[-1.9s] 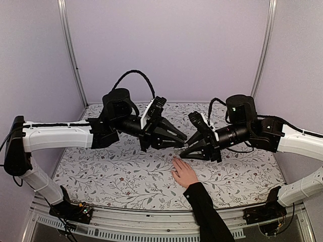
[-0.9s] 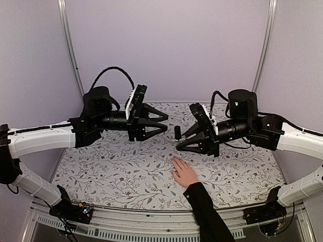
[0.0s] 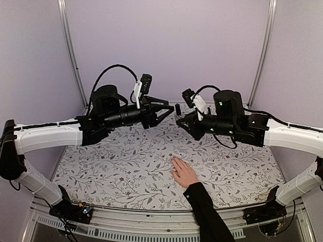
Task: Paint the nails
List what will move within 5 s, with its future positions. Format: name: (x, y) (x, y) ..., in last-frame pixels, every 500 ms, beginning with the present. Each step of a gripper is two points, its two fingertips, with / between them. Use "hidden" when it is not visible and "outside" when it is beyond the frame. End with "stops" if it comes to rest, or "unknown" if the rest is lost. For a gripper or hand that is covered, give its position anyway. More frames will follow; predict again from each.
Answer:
nail polish bottle with black cap: (179, 114) (179, 114) (179, 116) (178, 119) (177, 135) (180, 146) (179, 149) (177, 140) (183, 123) (188, 114) (189, 114)
robot's left gripper: (168, 103)/(173, 108) (179, 104)/(183, 106) (180, 107)/(181, 109) (180, 110)/(180, 113) (179, 125)/(178, 128) (183, 137)/(180, 140) (183, 137)/(180, 142) (169, 118)/(166, 132) (166, 110)/(169, 121) (182, 107)/(187, 113) (189, 103)/(193, 106)
robot's right gripper: (178, 122)/(180, 119) (178, 121)/(181, 119) (178, 123)/(181, 121) (176, 128)/(177, 125) (176, 143)/(176, 139) (180, 154)/(178, 151) (180, 157)/(178, 153) (177, 154)/(176, 150) (179, 127)/(181, 125) (186, 120)/(188, 118) (187, 122)/(189, 120)

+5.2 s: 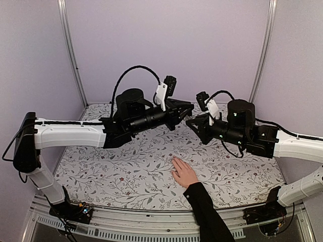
nail polish bottle with black cap: (189, 114) (187, 121) (184, 130) (183, 144) (183, 151) (183, 147) (183, 136) (182, 115) (183, 109) (183, 110) (183, 116)
robot's left gripper: (191, 105)/(193, 106) (189, 111)/(190, 113) (188, 120)/(187, 123) (188, 134)/(186, 137) (188, 140)/(185, 143) (187, 136)/(184, 141) (170, 117)/(167, 127) (162, 103)/(166, 111) (177, 96)/(184, 102) (185, 101)/(186, 103) (185, 106)/(186, 109)
robot's right gripper: (187, 122)/(190, 120) (184, 129)/(186, 127) (181, 139)/(182, 135) (183, 153)/(181, 149) (183, 159)/(181, 155) (183, 158)/(181, 154) (181, 143)/(179, 138) (180, 122)/(182, 119) (182, 116)/(184, 114) (182, 118)/(184, 116) (181, 124)/(183, 121)

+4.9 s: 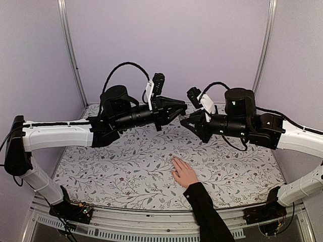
nail polish bottle with black cap: (183, 114) (182, 128) (181, 137) (178, 134) (173, 138) (173, 138) (169, 137) (153, 141) (148, 152) (148, 156) (149, 158)
robot's left gripper: (184, 105)/(186, 107) (185, 117)/(185, 120) (184, 127)/(182, 131) (175, 118)/(173, 130) (175, 119)/(175, 130) (177, 132)/(176, 140) (174, 133)/(174, 137) (153, 134)/(154, 137) (148, 146)/(150, 148) (149, 153)/(151, 154) (150, 155)/(156, 158)
robot's right gripper: (181, 122)/(183, 119) (180, 135)/(181, 131) (179, 146)/(179, 142) (175, 142)/(175, 137) (172, 147)/(172, 143) (172, 147)/(172, 143) (172, 149)/(172, 140) (180, 152)/(185, 132) (191, 144)/(199, 128) stops

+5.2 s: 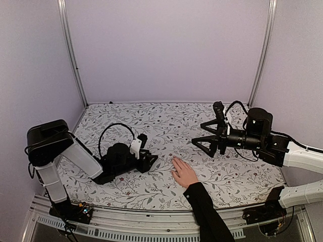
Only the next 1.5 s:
robot's left gripper: (149, 152)/(157, 157) (134, 109)/(149, 115) (105, 118)/(119, 117) (106, 133)/(119, 132)
robot's right gripper: (193, 141)/(201, 126) (194, 136)/(203, 127) (214, 123)/(225, 123) (221, 135)/(232, 137)

